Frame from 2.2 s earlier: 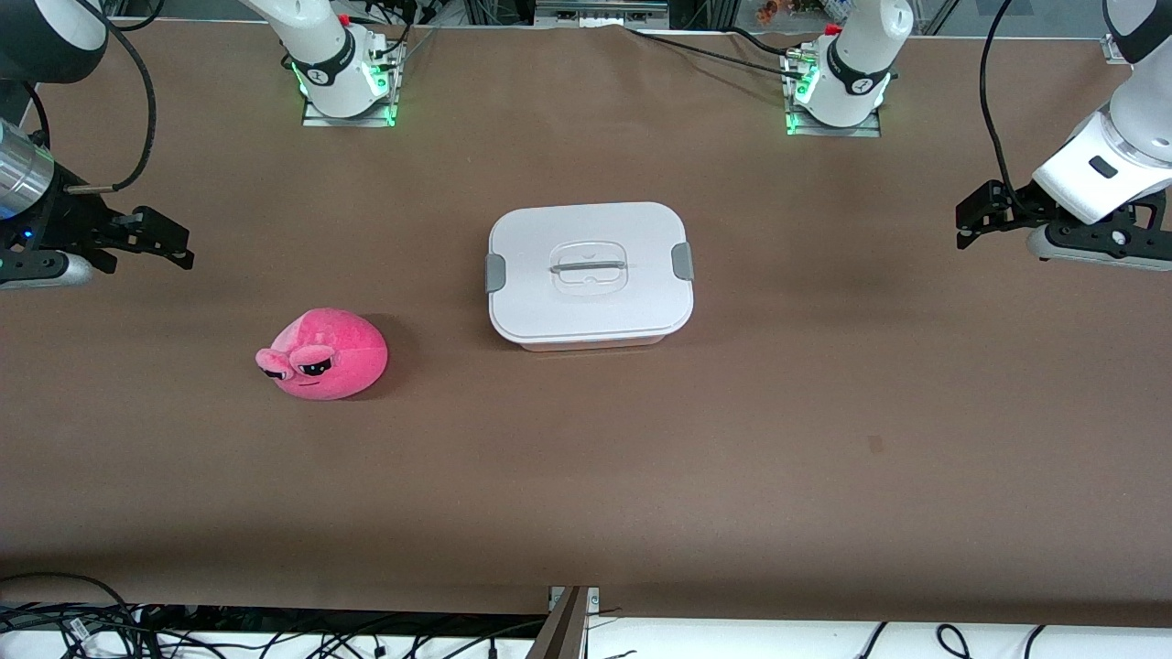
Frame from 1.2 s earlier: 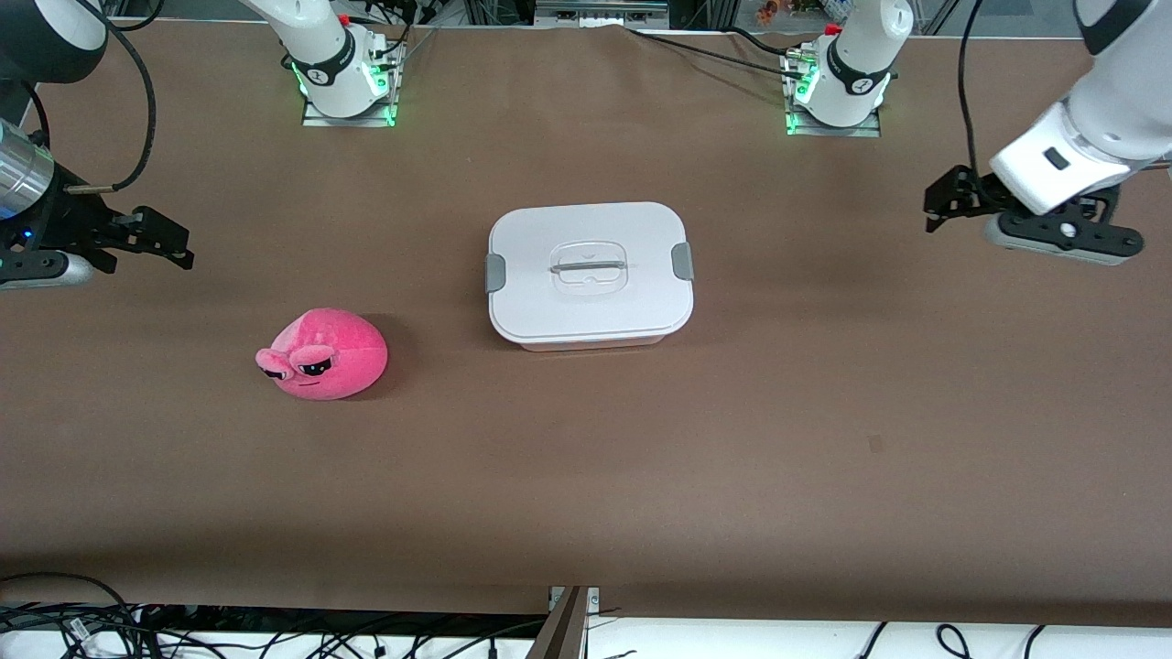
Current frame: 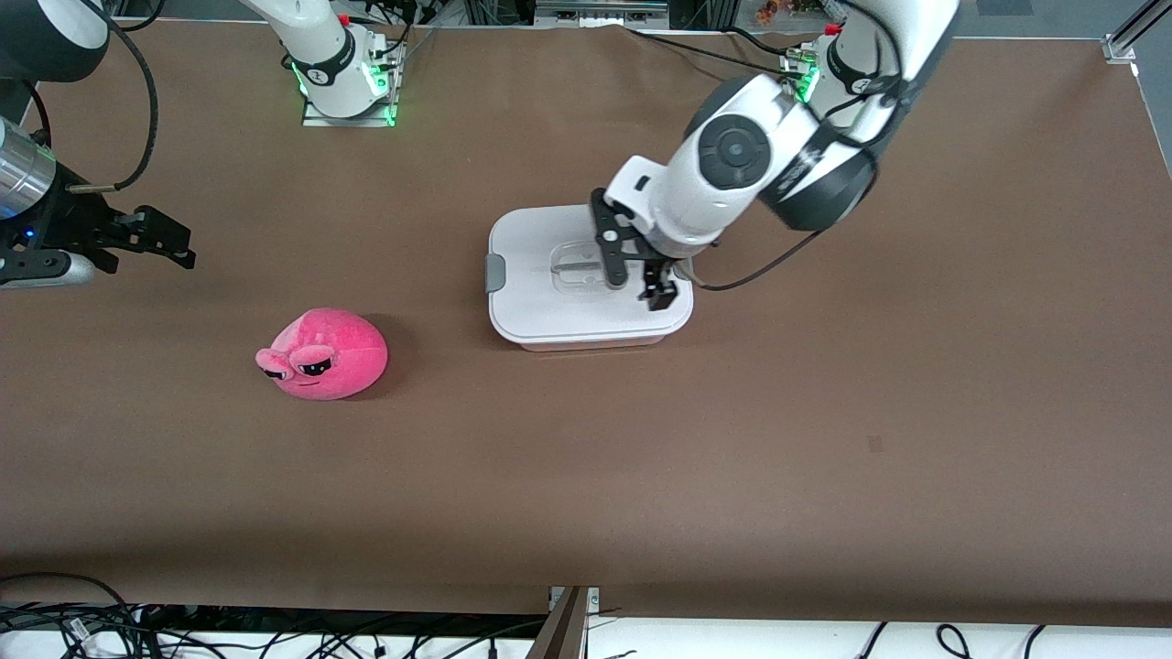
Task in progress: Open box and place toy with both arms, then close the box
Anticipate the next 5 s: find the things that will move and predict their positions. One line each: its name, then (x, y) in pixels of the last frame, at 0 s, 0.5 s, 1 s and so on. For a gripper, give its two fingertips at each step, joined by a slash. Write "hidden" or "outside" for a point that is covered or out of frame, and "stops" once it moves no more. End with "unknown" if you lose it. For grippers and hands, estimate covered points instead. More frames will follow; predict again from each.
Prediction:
white box lid with grey clips: (590, 271) (590, 271) (590, 270) (603, 255) (687, 220) (852, 223) (925, 250) (938, 260) stops
pink plush toy: (326, 353) (326, 353) (326, 353) (326, 353) (327, 353) (330, 355) (340, 364) (376, 350) (445, 315) (524, 285) (549, 281)
robot's left gripper: (631, 241)/(644, 296) (589, 238)/(595, 285) (588, 259)/(589, 269) (588, 248)/(589, 252) (686, 206)/(687, 210) (879, 229)/(881, 233) (942, 256)/(943, 261) stops
robot's right gripper: (118, 266)/(189, 263) (129, 256)/(199, 246) (175, 289)/(241, 275) (252, 334)/(307, 321) (278, 340)/(330, 327) (299, 341)/(322, 335) (311, 352)/(315, 350) (351, 339)/(355, 336) (424, 295)/(427, 291) (512, 262)/(512, 257) (541, 260)/(541, 256)

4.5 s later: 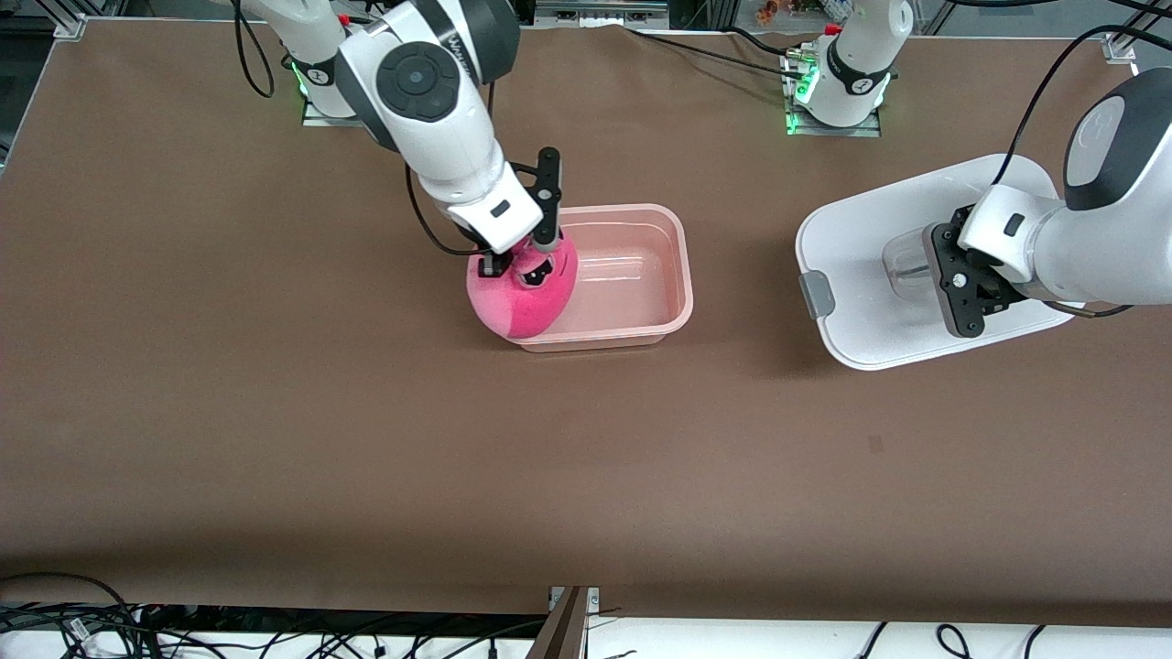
white box lid with grey clips: (936, 262) (936, 264) (936, 264) (933, 266) (923, 275) (907, 273) (836, 269) (727, 282) (637, 277) (598, 270) (590, 274)
pink plush toy: (522, 286) (549, 280) (549, 291) (566, 292) (597, 289) (599, 289) (606, 286) (608, 286) hidden hidden hidden
robot's left gripper: (942, 260)/(943, 265) (942, 261)/(943, 266) (941, 263)/(943, 267) (940, 264)/(941, 268) (931, 272)/(932, 277) (932, 272)/(933, 277) (862, 271)/(863, 276) (742, 278)/(742, 283) (607, 259)/(607, 263) (600, 259)/(600, 263) (589, 267)/(590, 271)
robot's right gripper: (508, 262)/(509, 258) (542, 259)/(542, 254) (540, 284)/(539, 278) (565, 321)/(564, 284) (608, 325)/(616, 280) (582, 321)/(598, 272) (422, 332)/(461, 278) (215, 312)/(278, 265) (149, 236)/(220, 209) (112, 218)/(190, 202) (110, 217)/(188, 205)

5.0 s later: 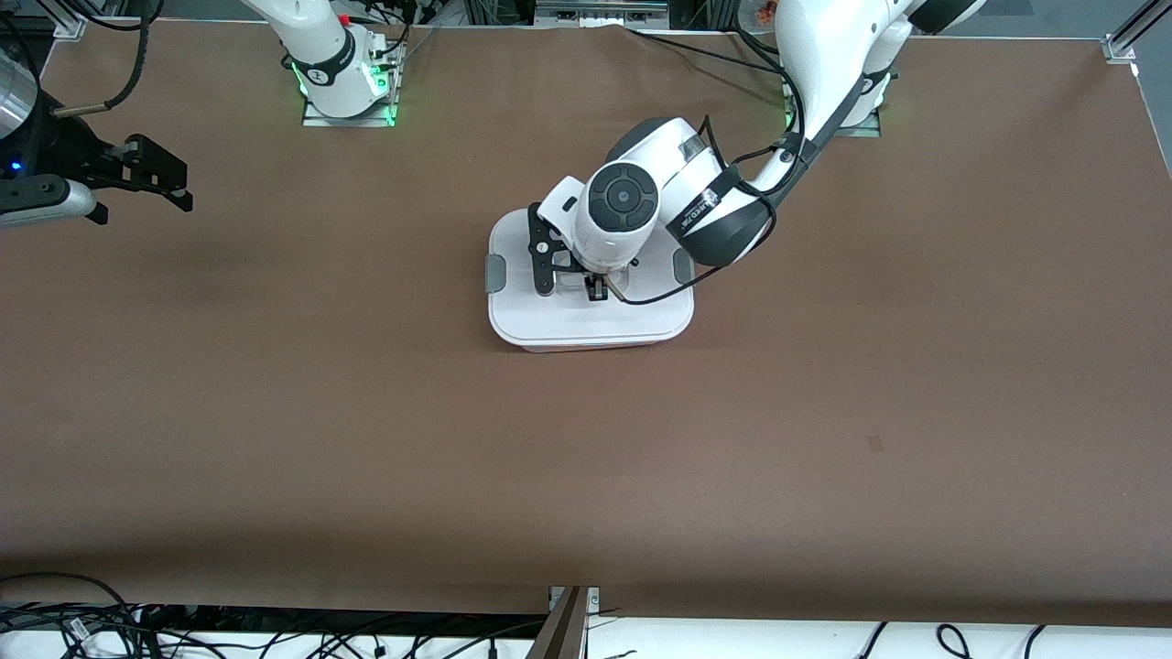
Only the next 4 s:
robot's left gripper: (589, 267)/(590, 271) (587, 262)/(588, 266) (588, 261)/(588, 265) (589, 263)/(590, 267) (595, 242)/(598, 265) (750, 202)/(781, 263) (944, 248)/(1003, 296) (946, 228)/(1021, 254) (934, 236)/(1007, 243)
robot's right gripper: (109, 217)/(187, 205) (84, 217)/(163, 208) (65, 215)/(146, 208) stops

